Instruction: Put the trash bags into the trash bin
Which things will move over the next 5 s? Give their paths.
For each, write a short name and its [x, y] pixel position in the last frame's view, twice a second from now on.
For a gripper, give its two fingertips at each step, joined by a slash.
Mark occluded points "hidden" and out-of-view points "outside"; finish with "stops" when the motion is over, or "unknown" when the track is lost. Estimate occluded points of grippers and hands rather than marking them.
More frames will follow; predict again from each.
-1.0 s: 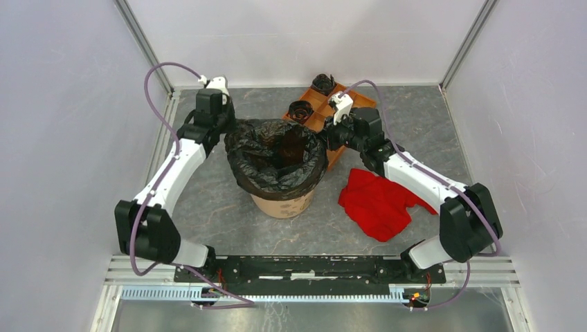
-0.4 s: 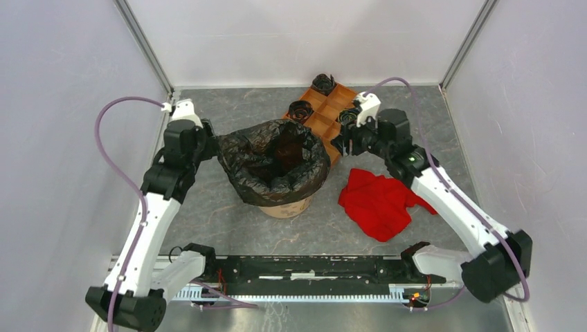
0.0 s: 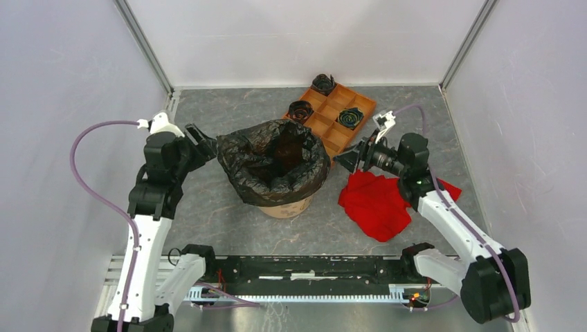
robot's left gripper: [197, 150]/[215, 141] [218, 156]/[223, 153] [232, 163]/[232, 163] [238, 184]/[238, 184] [225, 181]/[230, 176] [198, 142]/[212, 132] [273, 149]/[285, 150] [276, 164]/[288, 165] [274, 159]/[297, 162] [266, 153]/[290, 157] [285, 170]/[305, 176]
robot's right gripper: [333, 157]/[344, 150] [326, 160]/[331, 155] [322, 163]/[323, 161] [316, 174]/[318, 173] [334, 171]/[347, 163] [298, 212]/[304, 199] [299, 202]/[304, 197] [323, 198]/[332, 191] [326, 201]/[338, 192] [323, 187]/[339, 176] [321, 189]/[337, 177]

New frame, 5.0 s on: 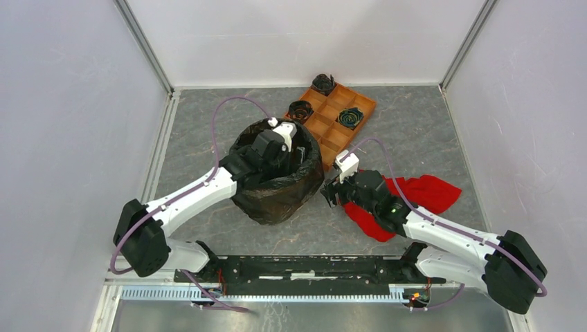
black trash bag liner: [276, 171] [275, 172] [275, 170] [275, 170] [275, 169] [272, 169] [240, 157] [208, 143] [182, 132] stops
tan trash bin: [276, 170] [276, 170] [275, 169] [275, 169] [275, 169] [272, 169] [240, 157] [208, 144] [183, 134] stops
robot's left gripper: [283, 168]/[304, 173] [279, 163]/[289, 165] [277, 176]/[287, 177] [276, 161]/[290, 163] [269, 142]/[291, 146] [242, 133]/[266, 142] [230, 136]/[255, 146] [218, 137]/[244, 147] [215, 140]/[241, 150] [211, 137]/[238, 146] [207, 123]/[236, 128]
robot's right gripper: [322, 189]/[337, 177] [322, 192]/[337, 180] [320, 194]/[335, 183] [320, 196]/[334, 184] [318, 190]/[334, 173] [311, 188]/[325, 167] [276, 181]/[290, 162] [221, 166]/[238, 148] [207, 160]/[226, 144] [236, 165]/[256, 148] [326, 130]/[357, 115]

